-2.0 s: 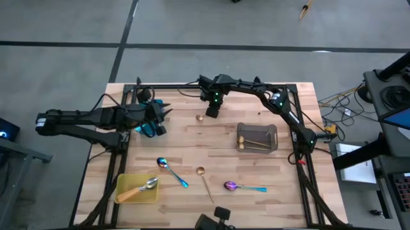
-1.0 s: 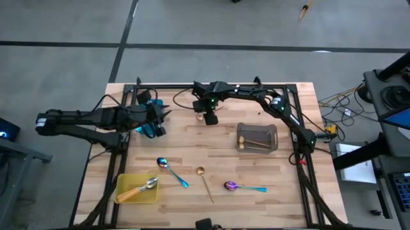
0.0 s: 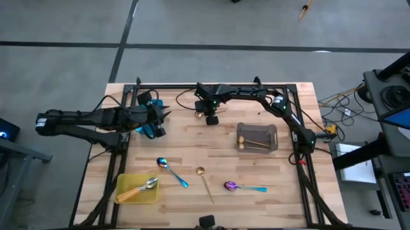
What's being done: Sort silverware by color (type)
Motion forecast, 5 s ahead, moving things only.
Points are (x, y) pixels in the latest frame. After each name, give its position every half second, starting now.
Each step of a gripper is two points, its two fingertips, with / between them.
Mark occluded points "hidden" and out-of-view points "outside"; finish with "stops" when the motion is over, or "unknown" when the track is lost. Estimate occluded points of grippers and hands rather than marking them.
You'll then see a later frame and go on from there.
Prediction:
small gold spoon: (209, 113) (208, 109) (208, 106) (216, 108) (224, 110) (231, 114) (239, 119) (241, 122) (242, 124) (245, 125) (253, 132)
robot's left gripper: (170, 107)/(171, 110) (169, 107)/(170, 111) (169, 107)/(170, 111) (169, 107)/(171, 111) (169, 108)/(171, 111) (169, 108)/(171, 111) (169, 108)/(171, 111) (169, 108)/(171, 111) (169, 115)/(170, 118) stops
robot's right gripper: (205, 115)/(205, 115) (201, 109)/(201, 109) (203, 107)/(203, 107) (213, 108)/(213, 107) (220, 110)/(220, 110) (227, 116)/(227, 115) (234, 120)/(234, 120) (236, 125)/(236, 125) (235, 125)/(235, 124) (237, 123)/(237, 123) (250, 134)/(250, 134)

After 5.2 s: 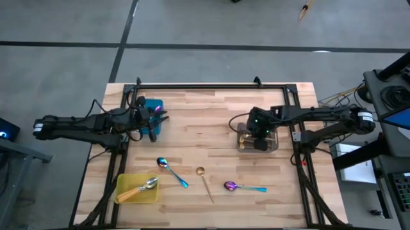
robot's left gripper: (168, 112)/(169, 116) (168, 112)/(169, 115) (169, 113)/(171, 116) (171, 114)/(172, 117) (171, 114)/(173, 117) (172, 113)/(173, 116) (173, 113)/(174, 116) (173, 123)/(173, 126) (165, 138)/(166, 140) (165, 151)/(166, 152) (177, 157)/(178, 159)
robot's right gripper: (251, 137)/(251, 136) (249, 136)/(249, 136) (250, 136)/(251, 135) (250, 135)/(250, 135) (250, 135)/(250, 134) (250, 134)/(250, 134) (248, 134)/(249, 129) (229, 122)/(230, 117) (225, 115)/(225, 112) stops

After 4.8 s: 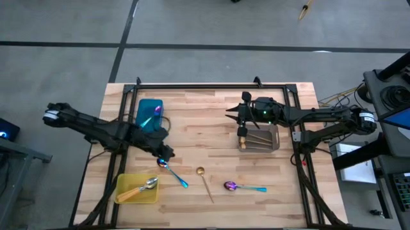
iridescent spoon: (172, 172) (172, 172) (172, 172) (172, 172) (174, 170) (182, 156) (183, 137) (174, 125) (171, 131) (169, 135) (170, 138)
robot's left gripper: (172, 154)/(174, 155) (172, 165)/(173, 168) (172, 166)/(171, 172) (171, 167)/(169, 174) (172, 170)/(171, 172) (178, 154)/(178, 154) (183, 135)/(183, 135) (174, 123)/(174, 123) (174, 130)/(174, 130) (171, 136)/(171, 136) (172, 137)/(172, 137)
robot's right gripper: (225, 115)/(225, 111) (224, 115)/(225, 111) (224, 115)/(225, 111) (224, 115)/(225, 111) (224, 115)/(225, 111) (224, 114)/(225, 111) (218, 116)/(219, 113) (206, 110)/(206, 107) (187, 111)/(187, 109) (188, 124)/(187, 121) (186, 130)/(183, 121)

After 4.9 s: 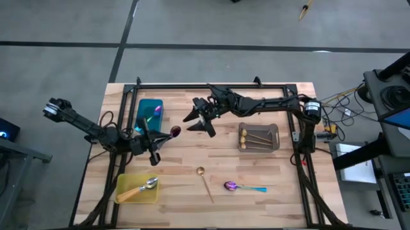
iridescent spoon: (169, 137) (171, 139) (174, 137) (175, 137) (170, 135) (169, 130) (177, 118) (188, 111) (195, 111) (193, 115) (193, 115)
robot's left gripper: (171, 137)/(171, 137) (174, 137)/(174, 137) (176, 135)/(176, 135) (176, 135)/(177, 135) (176, 132)/(176, 133) (173, 122)/(177, 129) (168, 117)/(173, 125) (173, 124)/(177, 132) (187, 118)/(190, 126) (197, 112)/(199, 119) (200, 111)/(201, 116)
robot's right gripper: (187, 129)/(184, 121) (183, 131)/(178, 123) (180, 135)/(176, 128) (178, 131)/(177, 130) (177, 131)/(177, 130) (178, 128)/(177, 128) (186, 116)/(186, 116) (211, 105)/(211, 105) (209, 110)/(209, 110) (208, 114)/(208, 114) (208, 114)/(208, 114)

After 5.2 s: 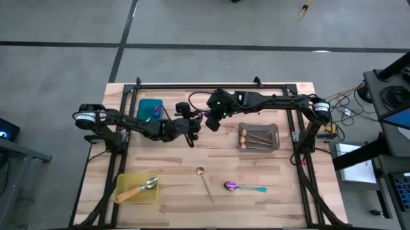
iridescent spoon: (193, 116) (193, 116) (193, 116) (186, 114) (165, 112) (159, 114) (153, 116) (149, 118) stops
robot's left gripper: (200, 111)/(201, 115) (200, 112)/(201, 114) (200, 113)/(200, 113) (192, 114)/(192, 114) (167, 112)/(167, 112) (152, 112)/(152, 112) (144, 110)/(144, 110) (143, 113)/(143, 113) (146, 115)/(146, 115) (146, 114)/(147, 116) (154, 114)/(156, 116)
robot's right gripper: (209, 114)/(209, 114) (209, 114)/(209, 114) (207, 113)/(208, 113) (207, 108)/(210, 102) (212, 103)/(215, 96) (214, 109)/(216, 102) stops

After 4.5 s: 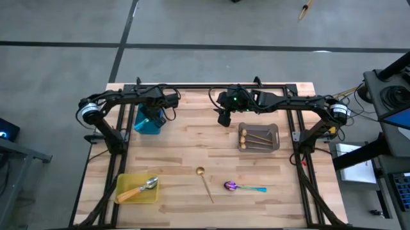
robot's left gripper: (146, 114)/(147, 116) (154, 114)/(156, 116) (184, 127)/(186, 130) (190, 148)/(191, 151) (192, 153)/(193, 156) (201, 165)/(202, 168) (200, 163)/(202, 169) (199, 163)/(201, 170) (197, 162)/(200, 169) (188, 148)/(191, 155) (179, 134)/(183, 141)
robot's right gripper: (214, 109)/(216, 102) (213, 109)/(216, 102) (205, 122)/(208, 115) (215, 154)/(217, 147) (229, 187)/(231, 180) (231, 203)/(232, 194) (226, 195)/(228, 186) (223, 189)/(225, 180) (210, 185)/(213, 177) (204, 182)/(208, 174) (205, 177)/(209, 170)

